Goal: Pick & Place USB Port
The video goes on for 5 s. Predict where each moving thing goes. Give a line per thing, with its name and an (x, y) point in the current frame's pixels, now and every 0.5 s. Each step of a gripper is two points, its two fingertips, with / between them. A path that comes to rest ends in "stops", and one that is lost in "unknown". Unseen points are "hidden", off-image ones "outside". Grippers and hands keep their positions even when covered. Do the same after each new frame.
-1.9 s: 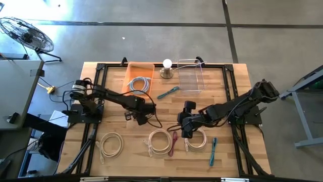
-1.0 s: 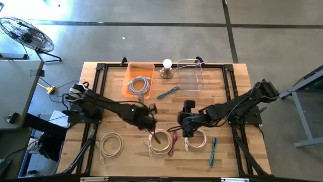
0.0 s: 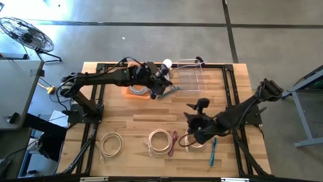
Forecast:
grey bundled USB cable: (162, 74) (171, 101) (170, 111) (168, 120) (165, 127) (165, 129) (166, 130) (168, 127) (177, 107) (182, 85) (184, 83)
robot's left gripper: (172, 83)/(172, 84) (174, 104)/(174, 104) (172, 113)/(172, 113) (171, 123)/(171, 123) (168, 130)/(167, 130) (168, 130)/(167, 130) (169, 131)/(168, 131) (168, 131)/(166, 132) (159, 118)/(157, 121) (145, 101)/(143, 105) (139, 101)/(138, 105)
robot's right gripper: (185, 112)/(187, 104) (180, 133)/(179, 124) (174, 131)/(174, 122) (170, 125)/(170, 117) (168, 124)/(168, 118) (167, 129)/(167, 123) (164, 131)/(163, 125) (165, 126)/(165, 125) (178, 101)/(179, 101) (185, 79)/(185, 78) (188, 75)/(190, 73)

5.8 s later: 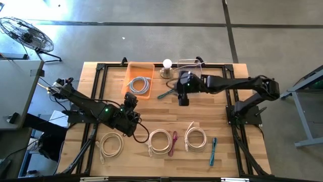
green bundled USB cable: (168, 93) (168, 93) (168, 93) (168, 93) (168, 93) (168, 93) (168, 93) (169, 94) hidden (182, 86) (190, 85)
robot's right gripper: (173, 94)/(173, 85) (170, 96)/(169, 89) (169, 96)/(168, 89) (167, 99)/(166, 92) (167, 98)/(166, 91) (166, 98)/(165, 92) (165, 100)/(164, 94) (165, 97)/(165, 94) (158, 97)/(158, 97) (173, 88)/(173, 88) (190, 79)/(190, 79)

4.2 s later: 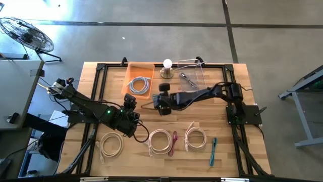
green bundled USB cable: hidden (182, 86) (196, 84) hidden (189, 82) stops
white coiled cable: (195, 138) (195, 138) (195, 138) (195, 138) (195, 138) (195, 138) (195, 138) (195, 138) (192, 134) (181, 131) (180, 133)
robot's left gripper: (137, 102)/(136, 105) (136, 103)/(134, 106) (135, 104)/(134, 107) (135, 104)/(134, 107) (135, 104)/(134, 107) (137, 104)/(135, 108) (139, 106)/(137, 109) (140, 106)/(139, 110) (144, 107)/(143, 110) (155, 113)/(154, 117) (161, 107)/(159, 110)
robot's right gripper: (160, 95)/(160, 95) (183, 83)/(183, 82) (190, 81)/(192, 79) (190, 80)/(193, 75) (188, 102)/(190, 96) (193, 120)/(194, 113) (198, 132)/(200, 125) (199, 136)/(202, 130) (194, 126)/(194, 125) (180, 120)/(180, 119) (179, 123)/(179, 122)

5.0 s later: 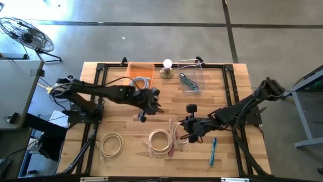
white coiled cable: (180, 133) (180, 133) (178, 130) (178, 129) (178, 130) (178, 130) (178, 130) (177, 128) (176, 122) (176, 118) (176, 114)
robot's left gripper: (161, 107)/(159, 110) (167, 108)/(165, 112) (169, 108)/(166, 111) (169, 109)/(166, 113) (171, 102)/(169, 106) (172, 100)/(169, 110) (173, 98)/(168, 111) (173, 108)/(166, 121) (175, 109)/(169, 123) (175, 112)/(168, 125) (176, 114)/(168, 127)
robot's right gripper: (179, 123)/(179, 122) (178, 121)/(178, 121) (177, 118)/(177, 118) (177, 118)/(177, 118) (177, 120)/(177, 120) (177, 120)/(177, 120) (177, 120)/(177, 119) (175, 119)/(175, 119) (178, 113)/(178, 113) (181, 107)/(181, 106) (179, 104)/(179, 104)

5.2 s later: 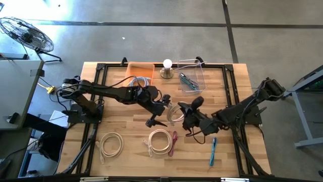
white coiled cable: (176, 113) (176, 115) (176, 115) (175, 115) (179, 112) (178, 111) (174, 101) (151, 77) (140, 69) (140, 72) (146, 87)
robot's left gripper: (176, 114)/(167, 127) (178, 121)/(170, 131) (175, 127)/(174, 128) (174, 128)/(173, 129) (175, 125)/(174, 127) (175, 123)/(174, 124) (172, 116)/(171, 117) (151, 82)/(151, 83) (137, 82)/(137, 83) (137, 80)/(137, 81) (141, 82)/(139, 88)
robot's right gripper: (178, 103)/(178, 103) (176, 104)/(176, 104) (176, 105)/(176, 104) (176, 105)/(177, 101) (185, 103)/(188, 98) (181, 112)/(185, 106) (191, 119)/(195, 113) (191, 119)/(195, 114) (189, 114)/(194, 109) stops

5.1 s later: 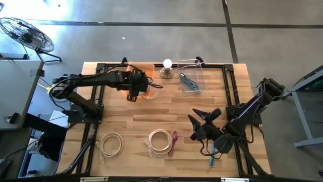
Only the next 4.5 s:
white coiled cable: (147, 89) (147, 99) (147, 99) (147, 99) (147, 99) (147, 99) (146, 98) (144, 93) (142, 88) (139, 83)
robot's left gripper: (141, 81)/(139, 89) (137, 76)/(136, 85) (141, 89)/(139, 98) (142, 83)/(141, 93) (142, 87)/(142, 96) (144, 88)/(143, 97) (143, 87)/(143, 92) (145, 90)/(145, 91) (144, 86)/(144, 87) (134, 68)/(134, 69)

